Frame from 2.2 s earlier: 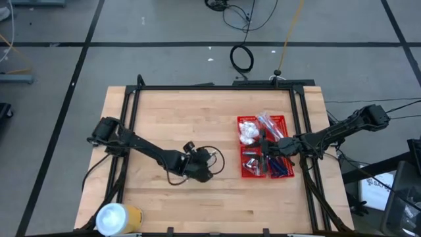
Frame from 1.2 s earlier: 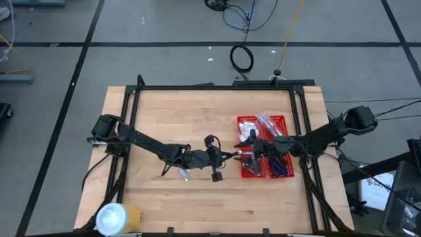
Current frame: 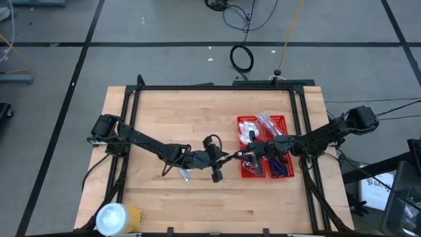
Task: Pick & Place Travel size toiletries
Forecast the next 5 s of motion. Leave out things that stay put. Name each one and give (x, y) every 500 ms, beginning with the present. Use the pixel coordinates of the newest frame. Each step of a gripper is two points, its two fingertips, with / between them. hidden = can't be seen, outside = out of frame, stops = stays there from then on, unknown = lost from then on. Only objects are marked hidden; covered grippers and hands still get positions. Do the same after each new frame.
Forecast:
small silver toiletry tube: (234, 156) (248, 161) (249, 162) (248, 165) stops
small silver toiletry tube: (185, 174) (185, 174) (185, 174) (185, 174) hidden hidden hidden hidden hidden hidden (236, 158)
robot's left gripper: (230, 155)/(231, 158) (215, 148)/(221, 160) (212, 145)/(219, 158) (208, 147)/(215, 159) (187, 161)/(194, 173) (167, 157)/(177, 166) (181, 158)/(185, 171) (182, 162)/(185, 174) (197, 165)/(197, 166) (219, 163)/(219, 163) (234, 156)/(234, 156)
robot's right gripper: (234, 158)/(234, 156) (250, 162)/(249, 160) (256, 164)/(256, 160) (252, 165)/(250, 157) (251, 165)/(249, 157) (252, 165)/(250, 157) (252, 165)/(250, 157) (252, 165)/(250, 157) (252, 164)/(250, 157) (252, 164)/(249, 157) (250, 158)/(248, 150)

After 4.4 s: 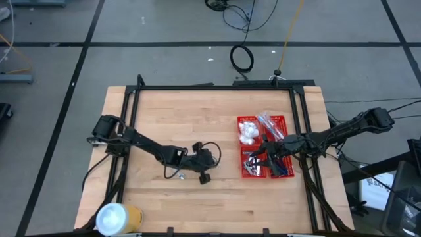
small silver toiletry tube: hidden (232, 157) (251, 159) (255, 157) (257, 156) (256, 159) (255, 162) (257, 162) stops
robot's left gripper: (214, 163)/(215, 163) (232, 158)/(232, 158) (247, 159)/(247, 159) (255, 155)/(255, 155) (255, 156)/(255, 156) (243, 141)/(245, 149) (220, 145)/(224, 155) (211, 149)/(214, 157) (182, 167)/(182, 175) (168, 171)/(168, 178) (171, 164)/(171, 171)
robot's right gripper: (252, 164)/(250, 157) (250, 159)/(248, 151) (247, 160)/(244, 148) (247, 165)/(243, 154) (246, 160)/(245, 157) (245, 162)/(244, 160) (252, 171)/(250, 166) (253, 170)/(248, 160) stops

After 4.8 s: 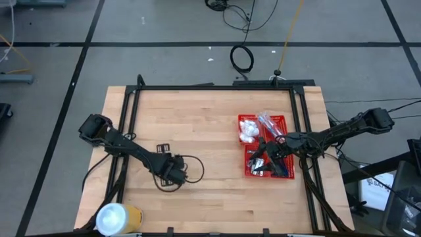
small silver toiletry tube: hidden hidden hidden hidden hidden (236, 154) (249, 157) (254, 154) (255, 153) (255, 156) (254, 160)
robot's left gripper: (167, 160)/(168, 167) (174, 165)/(173, 171) (176, 170)/(175, 176) (183, 173)/(183, 177) (198, 167)/(198, 169) (235, 155)/(235, 157) (251, 157)/(251, 159) (252, 152)/(252, 153) (252, 151)/(252, 153) (251, 150)/(252, 154) (244, 157)/(244, 165)
robot's right gripper: (254, 170)/(249, 160) (254, 170)/(249, 161) (254, 170)/(249, 161) (254, 170)/(249, 161) (254, 170)/(249, 160) (250, 157)/(247, 146) (252, 159)/(249, 147) (252, 161)/(248, 150) (251, 157)/(249, 150) (250, 153)/(250, 153) (251, 157)/(251, 157)

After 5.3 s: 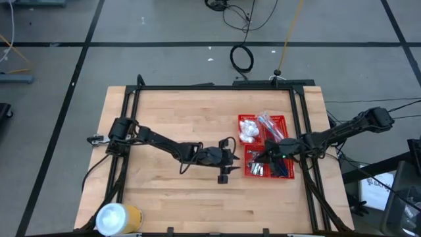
robot's left gripper: (241, 159)/(241, 167) (240, 159)/(240, 167) (236, 159)/(237, 167) (210, 140)/(209, 149) (197, 136)/(198, 144) (182, 134)/(182, 141) (174, 134)/(174, 142) (171, 133)/(171, 140) (165, 131)/(165, 138) stops
robot's right gripper: (254, 161)/(254, 161) (254, 165)/(254, 159) (254, 167)/(253, 158) (277, 170)/(267, 161) (286, 160)/(276, 148) (282, 144)/(277, 131) (275, 136)/(274, 124) (274, 135)/(273, 124) (273, 136)/(272, 124) (273, 136)/(272, 124) (270, 132)/(271, 121)

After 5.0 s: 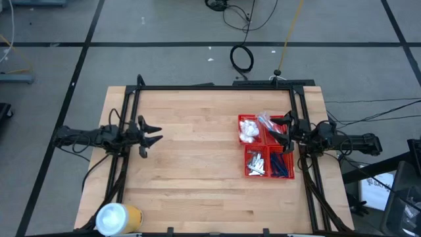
robot's right gripper: (270, 132)/(271, 121) (269, 133)/(270, 122) (267, 137)/(267, 125) (265, 135)/(267, 124) (265, 143)/(265, 132) stops

